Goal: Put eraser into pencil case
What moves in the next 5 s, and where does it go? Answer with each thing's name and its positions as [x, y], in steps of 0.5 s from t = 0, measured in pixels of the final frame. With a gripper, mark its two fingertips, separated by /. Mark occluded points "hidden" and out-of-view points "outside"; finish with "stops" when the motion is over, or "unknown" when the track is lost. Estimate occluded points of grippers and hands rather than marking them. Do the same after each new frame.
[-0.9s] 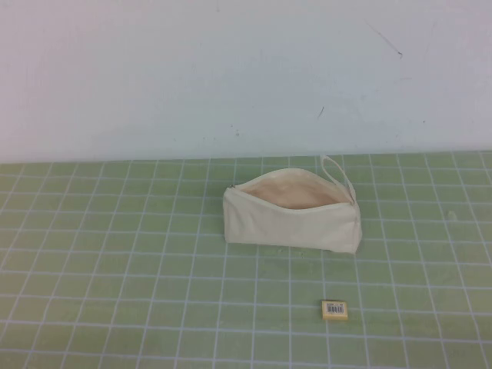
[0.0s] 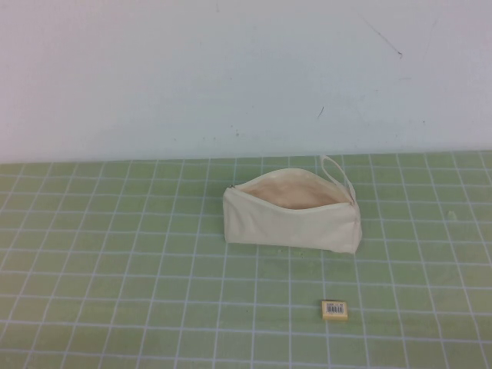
small yellow eraser: [334, 310] [334, 310] [334, 310] [334, 310] [334, 310] [334, 310] [334, 310] [334, 310] [326, 294] hidden hidden
robot's right gripper: outside outside outside outside outside [431, 291]/[431, 291] [323, 306]/[353, 293] [318, 312]/[356, 303] [319, 314]/[342, 309] [280, 207]/[303, 201] [283, 179]/[304, 177]

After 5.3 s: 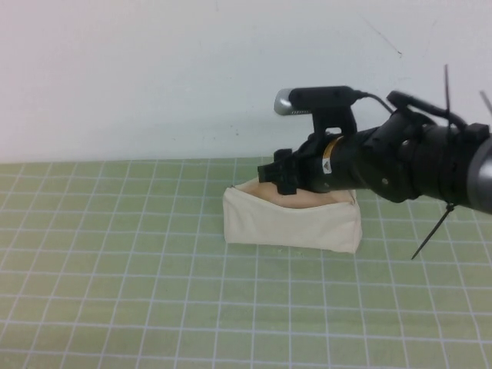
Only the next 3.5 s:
robot's right gripper: [276, 173]/[307, 170] [360, 122]/[361, 122] outside outside outside outside outside outside

